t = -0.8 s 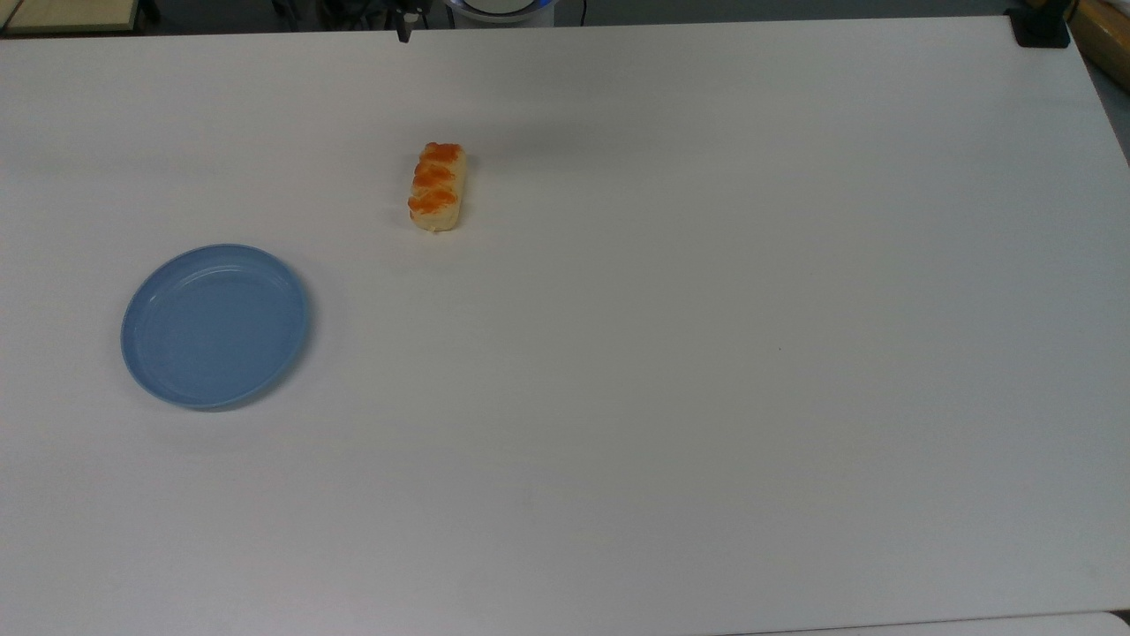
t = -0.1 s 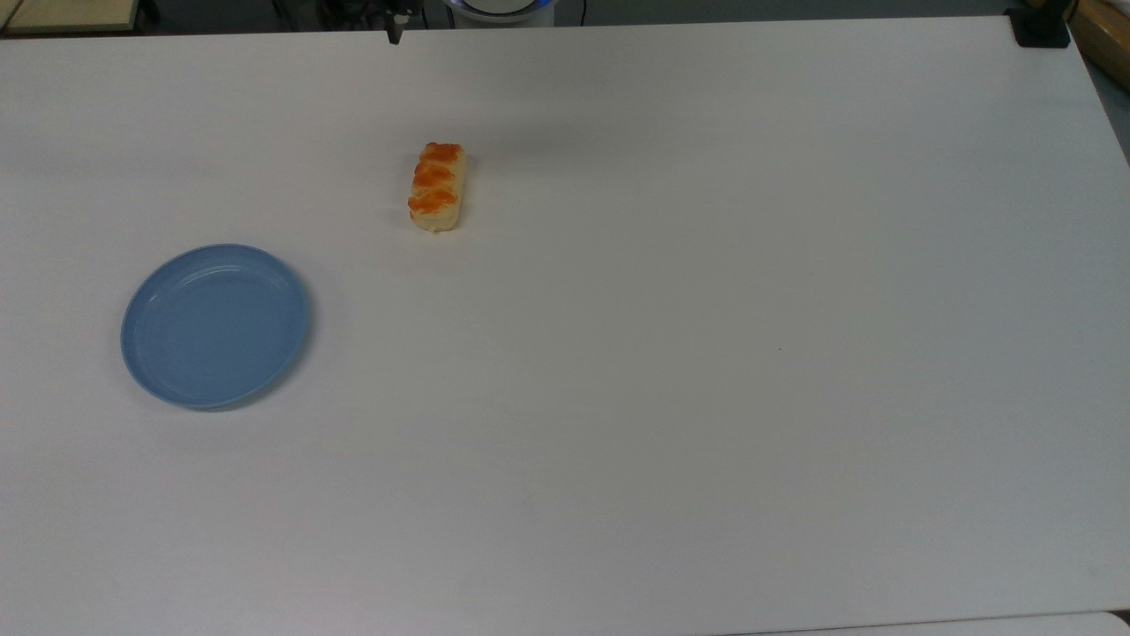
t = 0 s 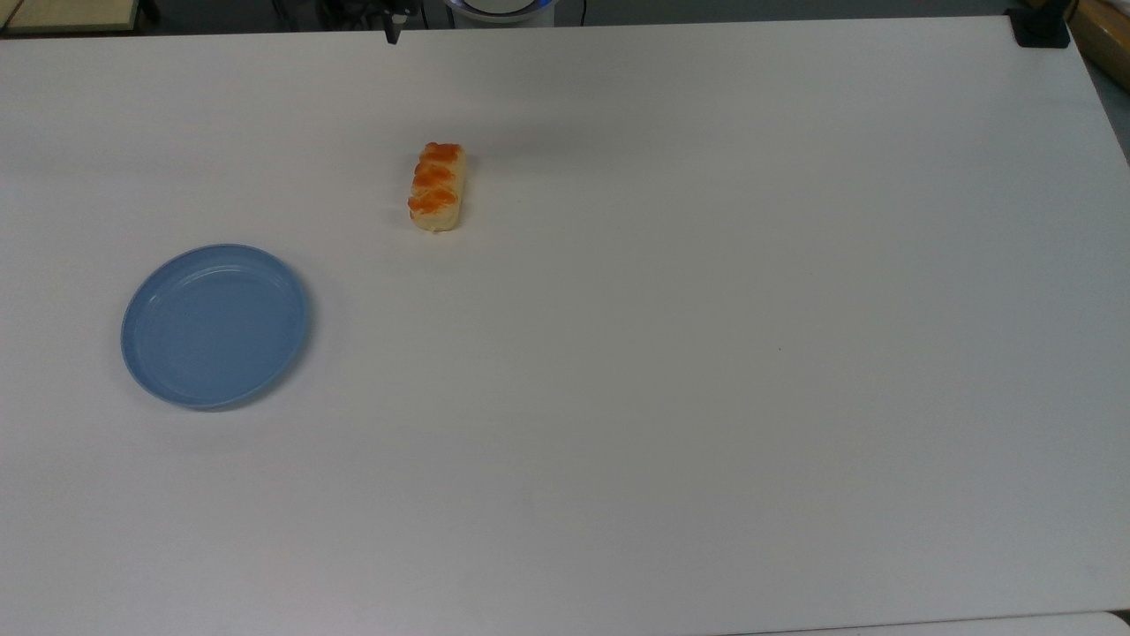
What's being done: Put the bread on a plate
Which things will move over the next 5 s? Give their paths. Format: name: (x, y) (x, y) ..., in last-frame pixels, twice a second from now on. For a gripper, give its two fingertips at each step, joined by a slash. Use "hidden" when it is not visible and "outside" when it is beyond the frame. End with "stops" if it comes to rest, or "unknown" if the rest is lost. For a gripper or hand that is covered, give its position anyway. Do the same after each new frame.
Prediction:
golden bread loaf: (438, 186) (438, 186) (438, 186) (438, 186) (438, 186) (438, 186) (438, 186) (438, 186) (438, 186) (399, 149) (295, 170)
black two-finger gripper: (282, 28)/(392, 42) (279, 27)/(387, 42) (277, 27)/(385, 41) (284, 30)/(391, 45) (305, 58)/(404, 71) (359, 113)/(448, 123) (379, 151)/(462, 158) (397, 186)/(472, 192) (416, 193)/(456, 195) (378, 150)/(412, 155) (275, 165)/(307, 177)

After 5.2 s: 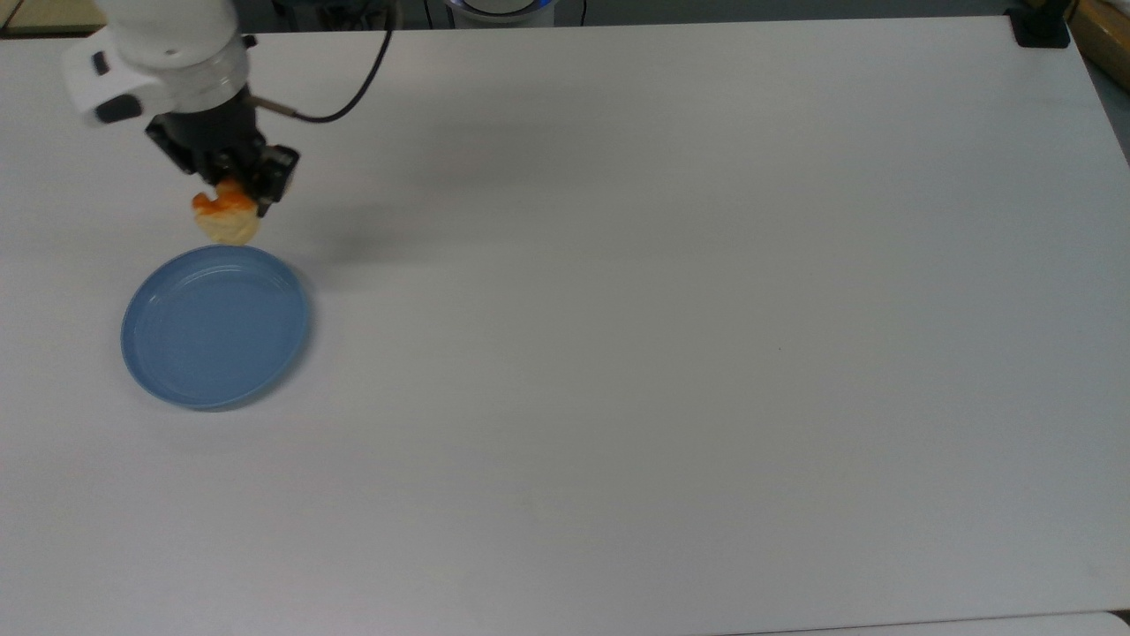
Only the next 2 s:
golden bread loaf: (242, 194) (207, 254) (211, 299) (215, 327) (215, 327)
black two-finger gripper: (222, 187)/(254, 203) (191, 247)/(217, 266) (193, 278)/(228, 307) (187, 267)/(249, 309) (187, 242)/(263, 284)

